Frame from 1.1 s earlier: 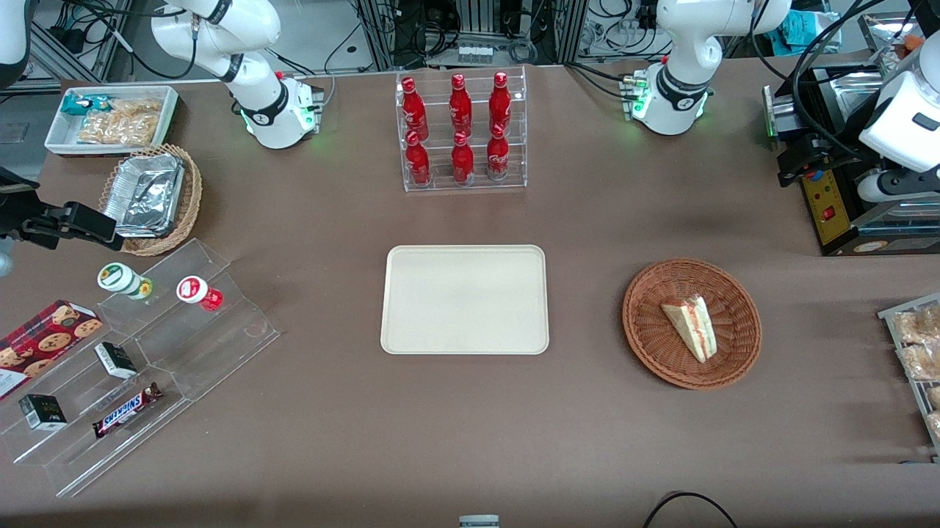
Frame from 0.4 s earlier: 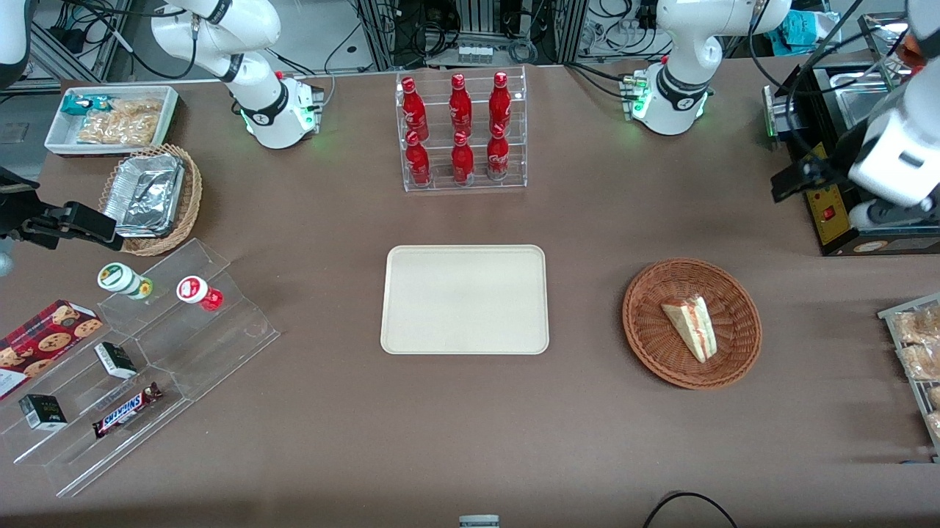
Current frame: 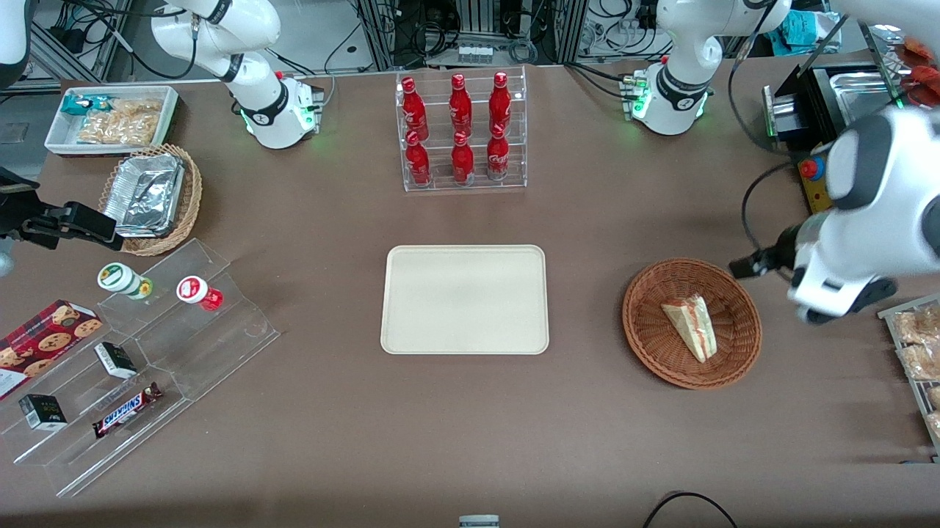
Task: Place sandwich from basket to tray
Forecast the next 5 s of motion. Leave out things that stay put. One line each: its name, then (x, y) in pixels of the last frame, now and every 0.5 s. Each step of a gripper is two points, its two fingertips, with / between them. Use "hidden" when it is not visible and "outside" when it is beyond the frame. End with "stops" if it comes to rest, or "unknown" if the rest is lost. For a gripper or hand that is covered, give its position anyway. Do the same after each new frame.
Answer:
wrapped triangular sandwich: (692, 326) (692, 326) (692, 326) (688, 326) (636, 316) (532, 303) (466, 295) (455, 294) stops
gripper: (735, 267)/(782, 247) (698, 323)/(736, 301) (679, 325)/(712, 304) (683, 320)/(698, 310) (646, 296)/(657, 291) (522, 275)/(534, 274) (458, 279)/(468, 280) (452, 280)/(463, 279) (446, 281)/(473, 278) (529, 289)/(578, 279) (678, 252)/(731, 244)

